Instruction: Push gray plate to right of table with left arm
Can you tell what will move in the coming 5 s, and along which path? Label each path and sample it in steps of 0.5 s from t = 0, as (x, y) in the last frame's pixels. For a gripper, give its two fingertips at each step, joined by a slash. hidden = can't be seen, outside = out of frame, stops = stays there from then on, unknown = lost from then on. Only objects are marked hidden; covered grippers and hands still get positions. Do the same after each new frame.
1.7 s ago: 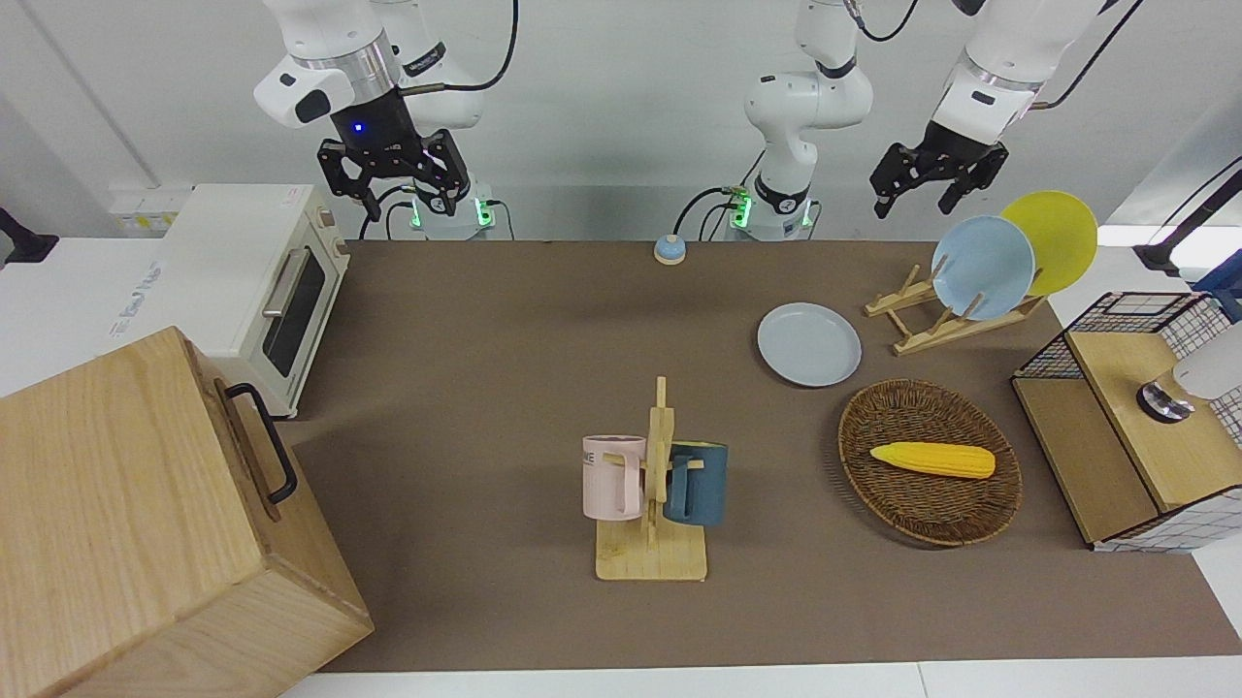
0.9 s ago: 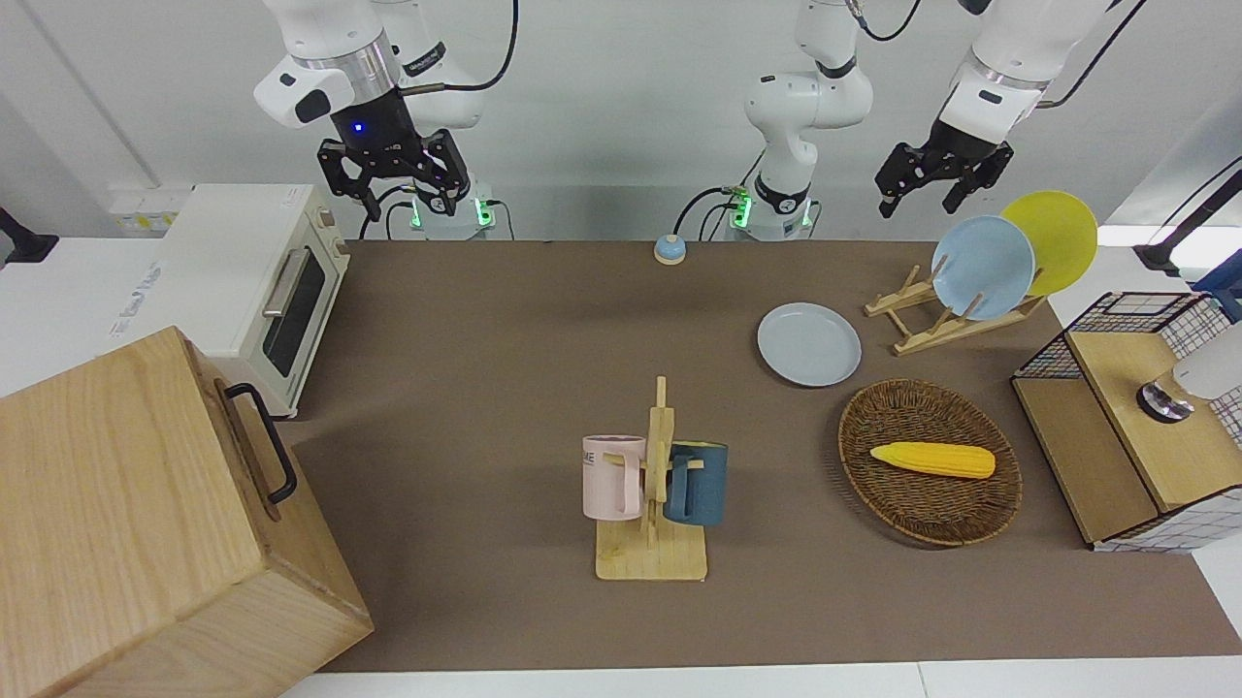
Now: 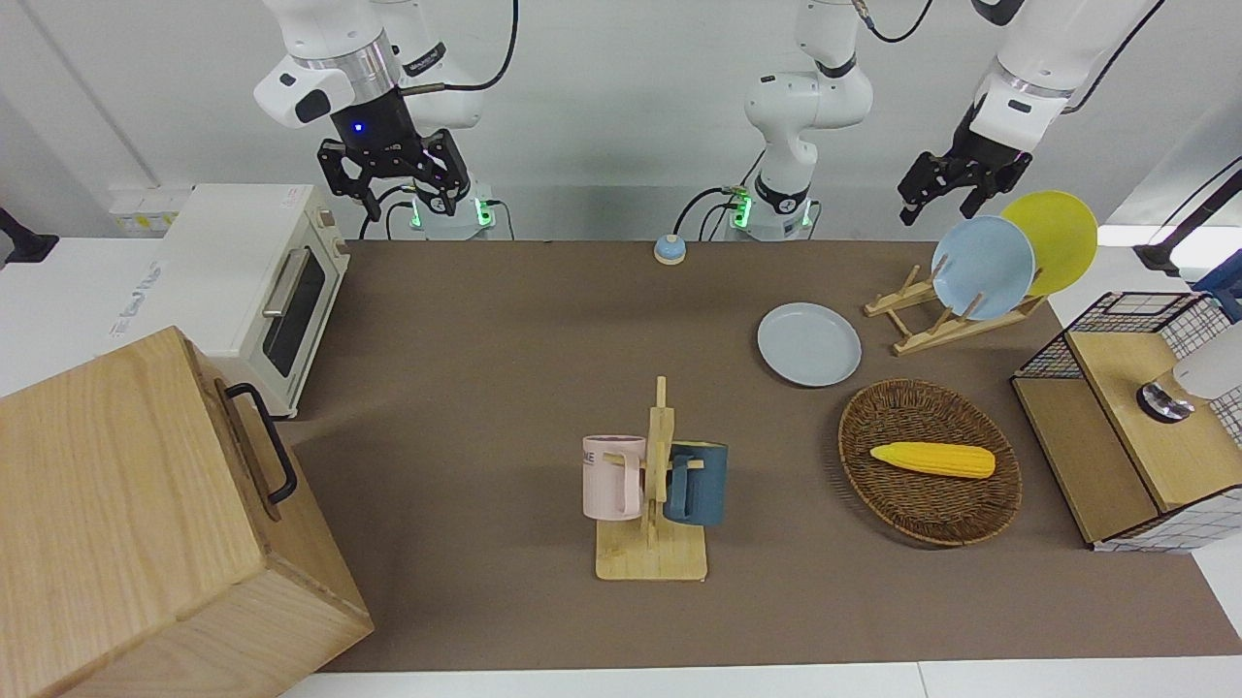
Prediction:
gray plate: (809, 343) (809, 343) (809, 343) (809, 343) (809, 343) (809, 343) (810, 343) (810, 343) (803, 344) (774, 346) (738, 348)
robot's left gripper: (906, 220)/(961, 213) (892, 241)/(945, 234) (869, 291)/(917, 283) (863, 306)/(908, 299) (849, 313)/(892, 306) (836, 326)/(876, 319) (835, 330)/(870, 324) (847, 333)/(850, 332) (845, 333)/(847, 333) (812, 335)/(814, 334) (780, 335)/(782, 335)

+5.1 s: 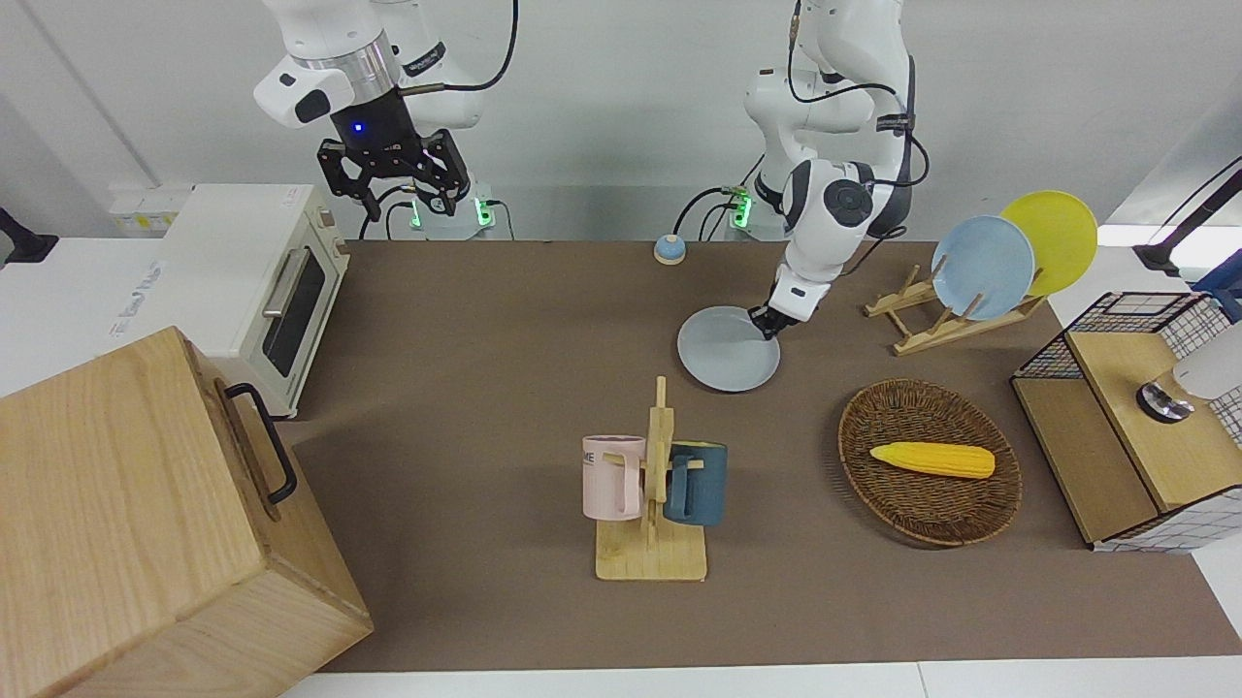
gray plate: (728, 349) (680, 345) (648, 346) (617, 347) (587, 347) (557, 347) (535, 347) stops
robot's left gripper: (766, 334)/(768, 334) (719, 330)/(720, 329) (684, 328)/(685, 327) (654, 330)/(655, 330) (618, 333)/(619, 333) (590, 328)/(592, 328) (574, 332)/(575, 331) (564, 343)/(598, 334) (595, 339)/(639, 331) (664, 343)/(710, 335) (754, 330)/(802, 322)

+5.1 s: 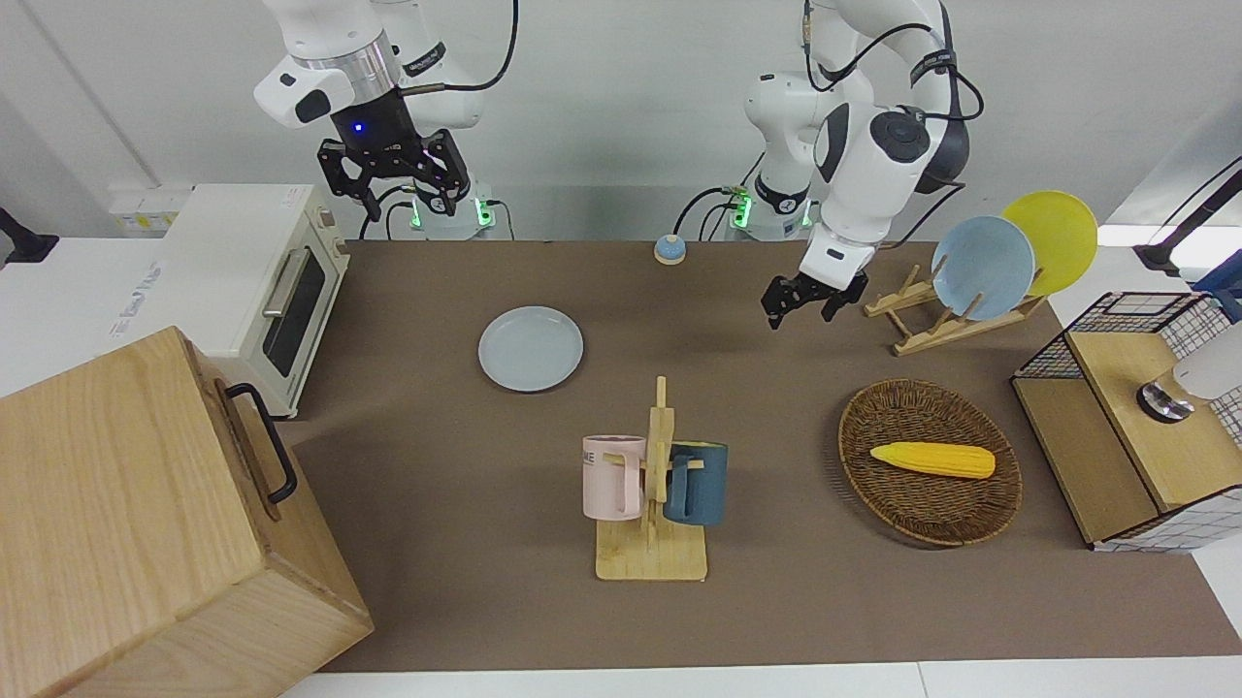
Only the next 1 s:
robot's left gripper: (776, 323)/(824, 316) (848, 270)/(901, 265) (867, 229)/(924, 226)

